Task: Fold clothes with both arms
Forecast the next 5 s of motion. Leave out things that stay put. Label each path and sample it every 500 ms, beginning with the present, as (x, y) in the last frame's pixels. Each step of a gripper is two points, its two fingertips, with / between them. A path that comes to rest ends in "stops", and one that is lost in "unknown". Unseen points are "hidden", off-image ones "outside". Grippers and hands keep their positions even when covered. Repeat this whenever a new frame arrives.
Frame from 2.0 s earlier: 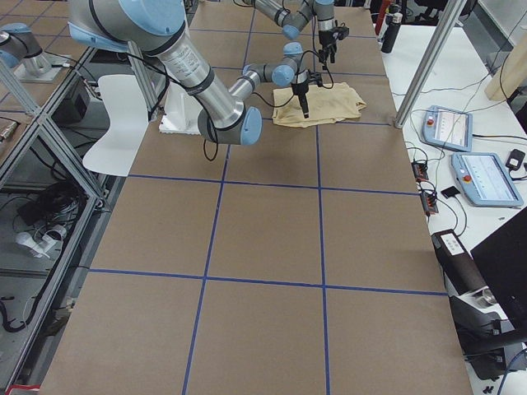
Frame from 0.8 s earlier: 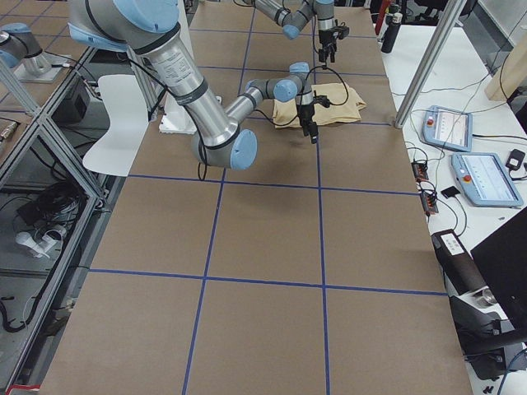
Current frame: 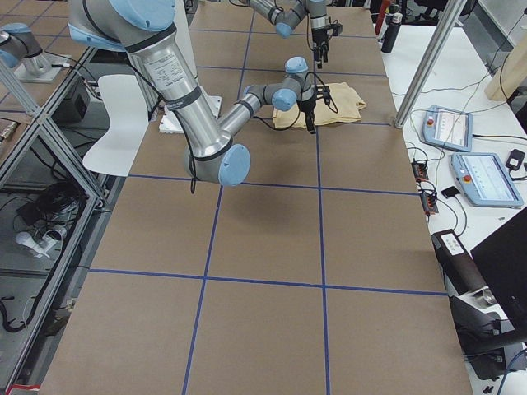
robot's left gripper: (325, 64)/(319, 70) (296, 77)/(294, 83) (284, 84)/(285, 90) (280, 89)/(281, 94) (278, 90)/(279, 94) (276, 92)/(276, 96) stops
robot's right gripper: (313, 120)/(313, 133) (313, 115)/(311, 131) (312, 115)/(310, 131) (311, 116)/(309, 131) (310, 118)/(308, 133) (309, 119)/(307, 134) (308, 119)/(306, 134) (307, 118)/(303, 132) (304, 119)/(301, 130) stops

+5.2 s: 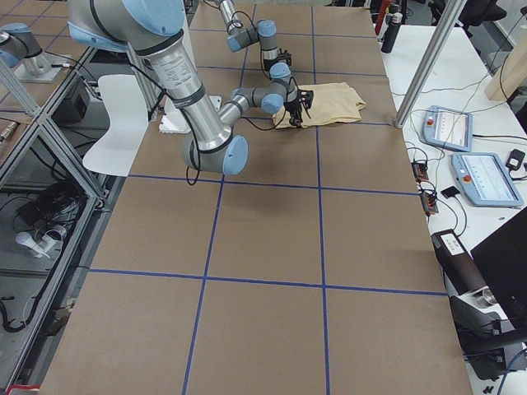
pale yellow shirt: (318, 105) (318, 105) (318, 105) (318, 105) (318, 105) (317, 105) (309, 109) (302, 113) (297, 113) (292, 113) (289, 114)
robot's left gripper: (275, 94)/(275, 94) (275, 94)/(275, 94) (275, 93)/(275, 94) (275, 93)/(275, 94) (275, 93)/(275, 94) (275, 93)/(275, 94) (273, 92)/(273, 92) (259, 93)/(259, 94) (240, 90)/(240, 90) (242, 86)/(242, 86) (266, 77)/(266, 77)
robot's right gripper: (301, 122)/(299, 128) (301, 123)/(299, 128) (301, 123)/(300, 128) (302, 124)/(301, 128) (302, 124)/(301, 128) (301, 124)/(301, 125) (299, 123)/(299, 124) (275, 120)/(275, 121) (261, 121)/(261, 122) (262, 119)/(262, 120) (277, 111)/(277, 112)

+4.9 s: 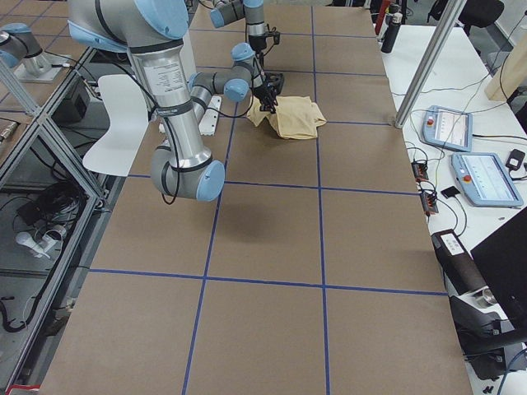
pale yellow shirt: (288, 114) (295, 115) (301, 117) stops
robot's left gripper: (261, 79)/(261, 79) (286, 80)/(286, 80) (302, 87)/(302, 88) (311, 82)/(309, 87) (321, 61)/(314, 68) stops
robot's right gripper: (274, 113)/(273, 113) (292, 114)/(292, 115) (305, 126)/(305, 127) (312, 122)/(310, 128) (305, 101)/(301, 115) (290, 105)/(292, 115) (287, 113)/(293, 119) (294, 116)/(297, 118) (309, 116)/(310, 116) (326, 110)/(330, 114) (324, 96)/(331, 104)

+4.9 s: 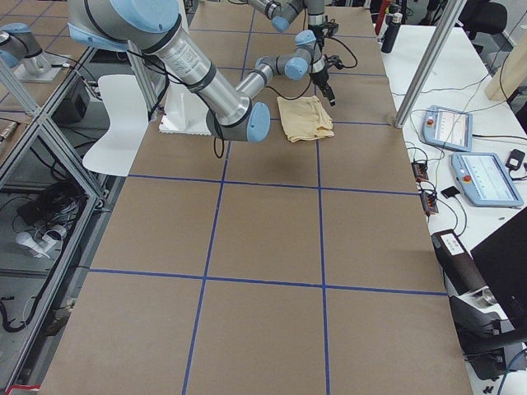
robot's left gripper: (319, 59)/(312, 65) (319, 58)/(311, 65) (317, 47)/(310, 54) (320, 24)/(311, 32) (315, 5)/(306, 13) outside outside/(294, 0) outside outside stops
robot's right gripper: (326, 97)/(332, 105) (322, 96)/(327, 106) (328, 115)/(332, 129) (328, 165)/(334, 184) (303, 227)/(311, 252) (272, 249)/(275, 277) stops

